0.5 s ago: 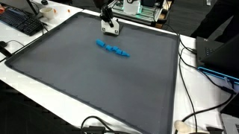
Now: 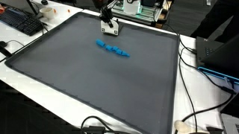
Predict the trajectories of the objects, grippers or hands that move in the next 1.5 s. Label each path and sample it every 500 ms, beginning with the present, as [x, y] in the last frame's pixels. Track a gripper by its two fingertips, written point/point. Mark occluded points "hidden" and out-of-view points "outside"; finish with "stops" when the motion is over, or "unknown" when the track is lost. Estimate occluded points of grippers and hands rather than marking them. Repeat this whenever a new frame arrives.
gripper: [113, 27]/[112, 27] [113, 26]/[111, 28] [111, 21]/[107, 26] [106, 11]/[106, 17]

